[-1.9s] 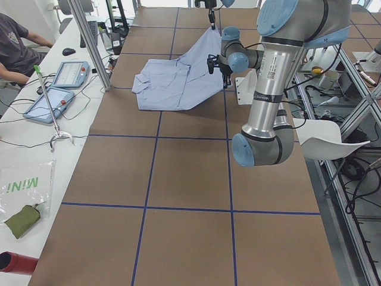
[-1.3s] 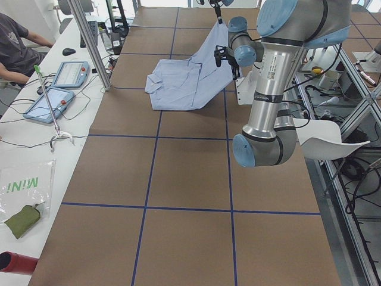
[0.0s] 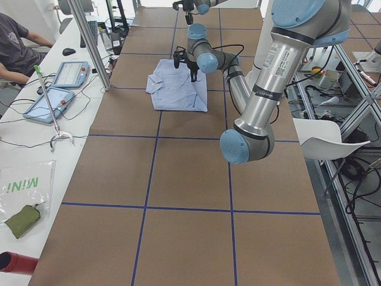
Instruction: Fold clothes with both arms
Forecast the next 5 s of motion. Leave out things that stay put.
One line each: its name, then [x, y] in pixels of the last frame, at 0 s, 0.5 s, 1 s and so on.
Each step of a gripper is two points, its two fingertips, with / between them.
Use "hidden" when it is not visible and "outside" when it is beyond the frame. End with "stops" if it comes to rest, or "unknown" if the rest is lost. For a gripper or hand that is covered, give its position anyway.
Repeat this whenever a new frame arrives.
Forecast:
robot's left gripper: [193, 82]/[193, 82] [175, 88]/[175, 88] [165, 94]/[165, 94] [161, 103]/[161, 103] [160, 102]/[160, 102] [160, 102]/[160, 100] [156, 105]/[157, 93] [157, 103]/[158, 89] stops
robot's right gripper: [192, 32]/[192, 32] [177, 37]/[177, 37] [169, 42]/[169, 42] [170, 48]/[170, 48] [170, 49]/[170, 49] [167, 49]/[169, 49] [168, 47]/[173, 46] [187, 55]/[190, 53] [194, 59]/[196, 56] [194, 60]/[196, 58] [195, 61]/[195, 60]

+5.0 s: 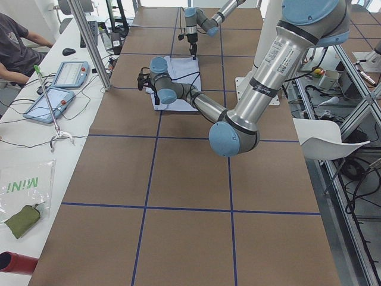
light blue shirt: [175, 83] [180, 81] [187, 79] [196, 77] [204, 75] [207, 74] [207, 74] [207, 74] [207, 74] [206, 74] [203, 76]
robot's left gripper: [157, 103]/[158, 90] [155, 103]/[156, 90] [154, 103]/[155, 89] [154, 103]/[155, 89] [161, 100]/[162, 86] [191, 96]/[189, 83] [207, 100]/[203, 88] [207, 104]/[203, 93] [205, 104]/[201, 95] [203, 102]/[202, 98] [195, 99]/[195, 98]
robot's right gripper: [195, 61]/[195, 60] [199, 57]/[199, 57] [217, 51]/[217, 51] [237, 49]/[237, 49] [231, 49]/[231, 49] [210, 36]/[211, 37] [204, 31]/[204, 33] stops

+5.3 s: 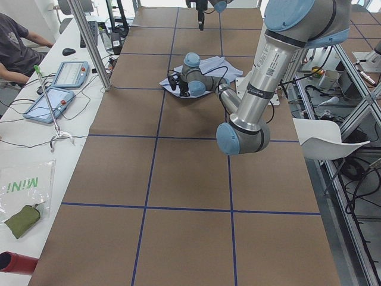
light blue shirt: [201, 76] [193, 79] [184, 81] [177, 83] stops
robot's left gripper: [180, 96]/[180, 95] [155, 96]/[155, 96] [142, 87]/[142, 87] [140, 85]/[140, 84] [141, 87]/[139, 78] [147, 99]/[146, 85] [156, 108]/[155, 94] stops
robot's right gripper: [201, 30]/[202, 31] [199, 29]/[200, 30] [198, 28]/[199, 29] [197, 29]/[199, 30] [193, 31]/[196, 32] [187, 36]/[190, 35] [183, 53]/[185, 47] [180, 73]/[181, 65] [181, 85]/[181, 75] stops

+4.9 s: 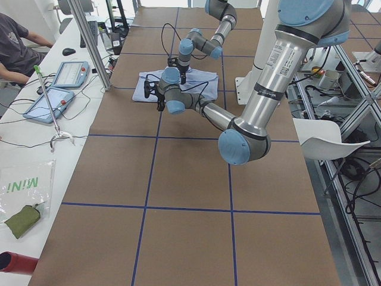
robot's left gripper: [158, 109]/[158, 95] [159, 108]/[158, 94] [158, 106]/[158, 92] [158, 103]/[158, 89] [164, 101]/[164, 87] [188, 100]/[186, 87] [206, 101]/[202, 89] [213, 101]/[209, 90] [216, 101]/[212, 91] stops
robot's right gripper: [183, 84]/[181, 74] [181, 80]/[179, 70] [181, 69]/[179, 59] [182, 60]/[179, 50] [185, 57]/[181, 48] [191, 52]/[188, 45] [195, 52]/[194, 46] stops

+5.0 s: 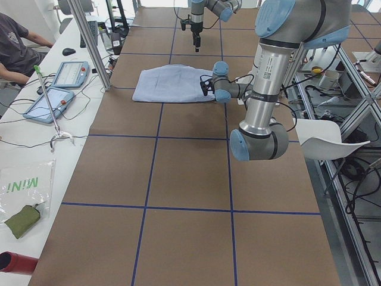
robot's left gripper: [217, 101]/[214, 94] [216, 100]/[214, 95] [215, 97]/[215, 97] [215, 95]/[215, 95] [215, 92]/[215, 91] stops
robot's right gripper: [197, 52]/[195, 46] [198, 52]/[195, 46] [198, 52]/[195, 46] [200, 56]/[200, 50] [206, 64]/[208, 58] [210, 70]/[215, 64] [211, 74]/[216, 67] [209, 77]/[214, 70] stops

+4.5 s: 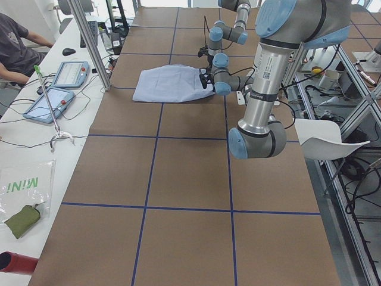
light blue shirt: [176, 83] [176, 83] [176, 83] [176, 83] [177, 83] [181, 83] [190, 84] [200, 86] [204, 87] [203, 88] [199, 89]
robot's left gripper: [214, 91]/[214, 91] [214, 92]/[214, 91] [214, 92]/[214, 91] [214, 92]/[214, 91] [214, 89]/[214, 89] [217, 83]/[217, 82] [223, 77]/[223, 77] [237, 72]/[237, 72] [241, 71]/[241, 70] [228, 74]/[228, 74] [208, 80]/[207, 79]
robot's right gripper: [209, 78]/[214, 71] [210, 79]/[215, 72] [210, 79]/[214, 73] [211, 76]/[212, 75] [211, 73]/[211, 73] [214, 70]/[214, 70] [222, 63]/[222, 63] [229, 56]/[230, 56] [230, 54]/[230, 54] [218, 55]/[218, 55] [204, 58]/[204, 57]

